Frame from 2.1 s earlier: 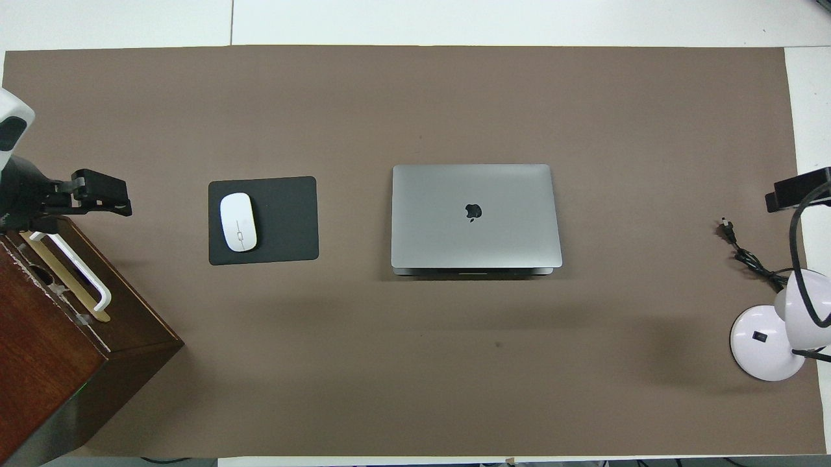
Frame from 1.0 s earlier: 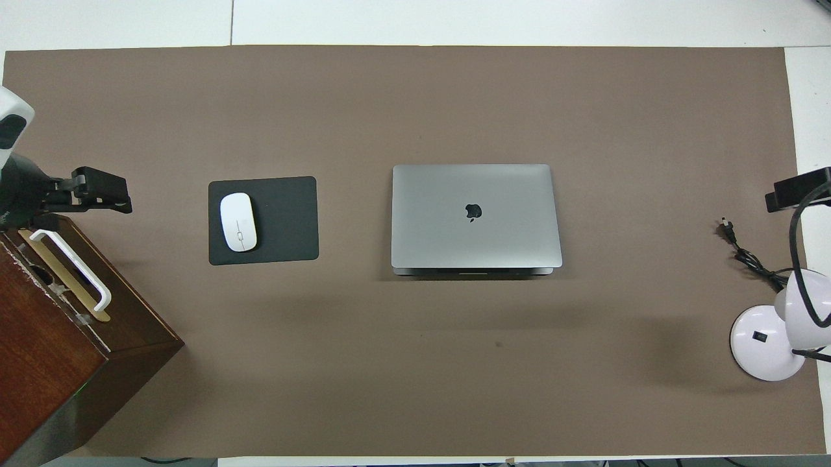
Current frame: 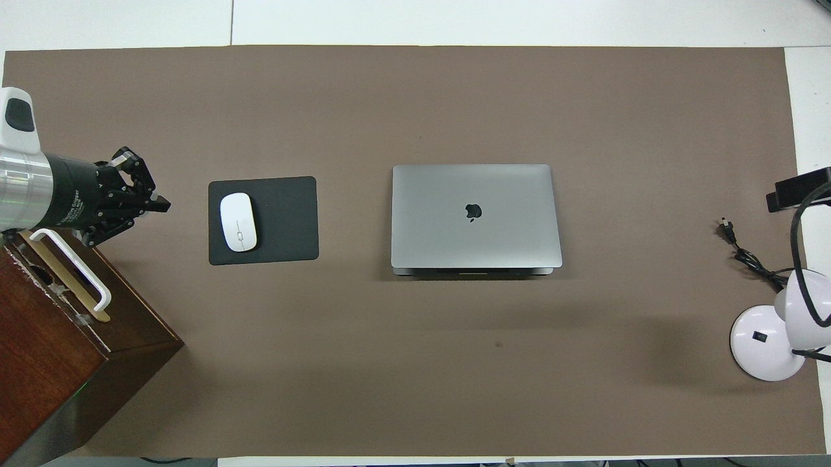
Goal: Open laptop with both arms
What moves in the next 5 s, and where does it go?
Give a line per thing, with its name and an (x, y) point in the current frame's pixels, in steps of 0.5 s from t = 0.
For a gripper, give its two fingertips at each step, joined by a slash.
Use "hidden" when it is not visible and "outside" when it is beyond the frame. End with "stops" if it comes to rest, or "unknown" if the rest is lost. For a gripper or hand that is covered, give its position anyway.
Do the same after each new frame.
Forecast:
robot's left gripper: (163, 202)/(163, 202) (199, 220)/(199, 220) (240, 237)/(240, 238) (261, 236)/(261, 237) (289, 242)/(290, 242) (333, 247)/(333, 247) (362, 253)/(363, 253) (375, 254)/(376, 255) (384, 252)/(384, 253) (396, 250)/(396, 251) (400, 252)/(400, 252)
robot's right gripper: outside/(774, 202) outside/(774, 202) outside/(761, 180) (729, 139)/(671, 131) (635, 137)/(591, 116) (571, 147)/(539, 115) (533, 184)/(506, 147) (513, 237)/(488, 199) (518, 265)/(493, 229) (521, 270)/(495, 234) (521, 272)/(496, 236)

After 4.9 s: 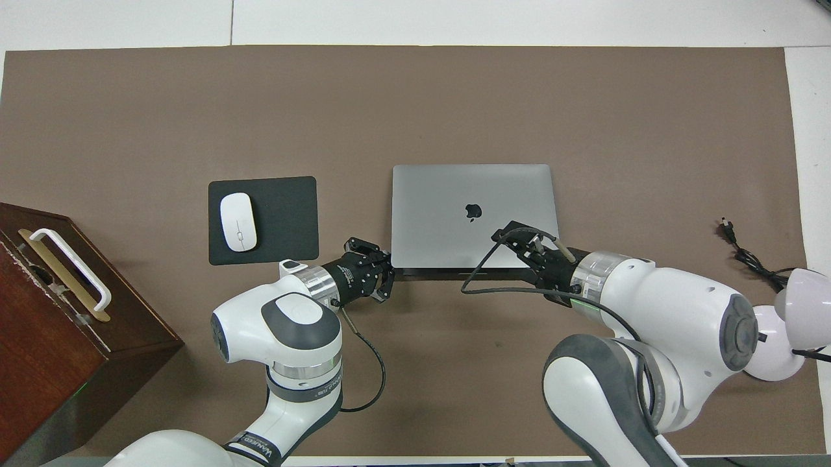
robot's right gripper: (521, 272)/(496, 236) (520, 275)/(496, 239) (509, 285)/(487, 247) (505, 288)/(483, 252) (507, 276)/(486, 239) (508, 265)/(487, 230) (502, 263)/(481, 227) (499, 252)/(477, 216) (492, 231)/(470, 194) (498, 206)/(477, 168) (515, 187)/(492, 148)

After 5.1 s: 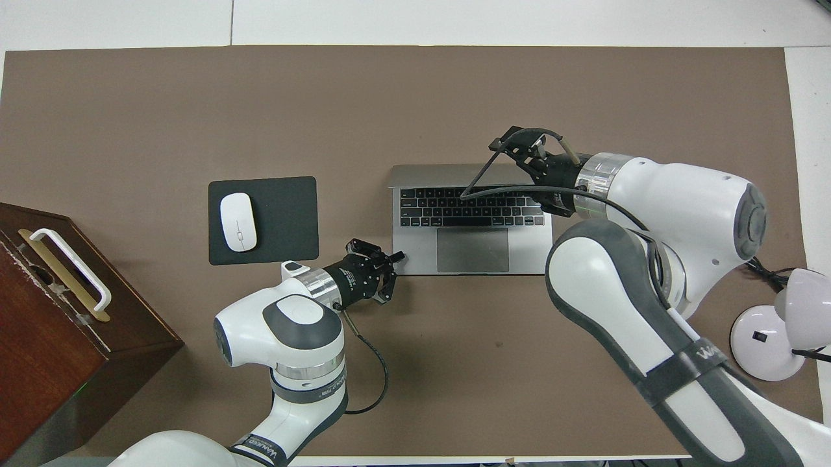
silver laptop: (476, 219) (476, 217) (476, 210) (477, 201) stops
robot's left gripper: (400, 252)/(401, 253) (400, 252)/(401, 253) (400, 252)/(401, 253) (400, 252)/(401, 253) (400, 252)/(401, 253) (400, 252)/(401, 253) (400, 252)/(401, 253) (404, 245)/(404, 245) (377, 203)/(377, 204) (318, 167)/(319, 167) (272, 130)/(272, 130)
robot's right gripper: (522, 182)/(498, 143) (538, 164)/(512, 125) (552, 147)/(525, 109) (558, 136)/(531, 99) (566, 129)/(539, 92) (567, 127)/(540, 91) (564, 138)/(534, 102) (580, 144)/(550, 104) (626, 141)/(594, 97) (689, 145)/(645, 109) (771, 151)/(707, 142)

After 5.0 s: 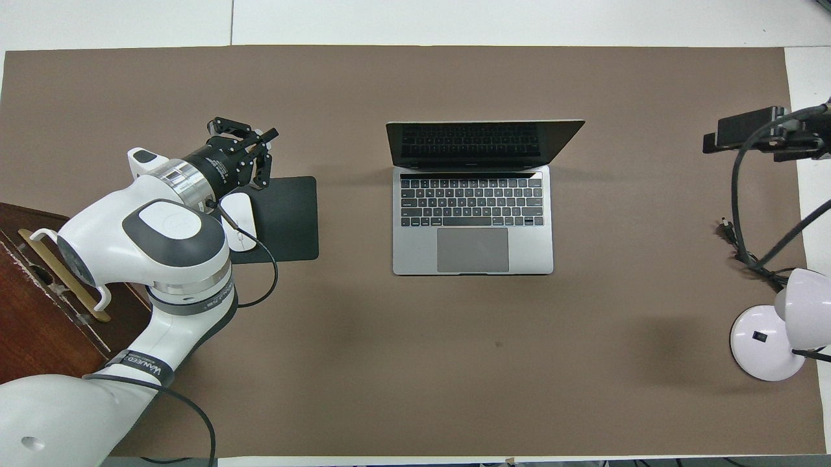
robot's left gripper: (271, 129)/(272, 129) (237, 107)/(237, 108) (199, 101)/(199, 102) (163, 114)/(162, 114) (129, 139)/(129, 139) (89, 171)/(88, 171) (49, 193)/(40, 200) (77, 169)/(28, 207) (84, 175)/(28, 210) (78, 183)/(11, 214) (91, 187)/(20, 209)
robot's right gripper: (773, 151)/(709, 143) (817, 165)/(745, 170) (817, 180)/(746, 184) (817, 182)/(745, 186) (814, 185)/(743, 189) (813, 186)/(743, 189) (814, 188)/(743, 190) (814, 188)/(743, 190) (812, 194)/(742, 197) stops

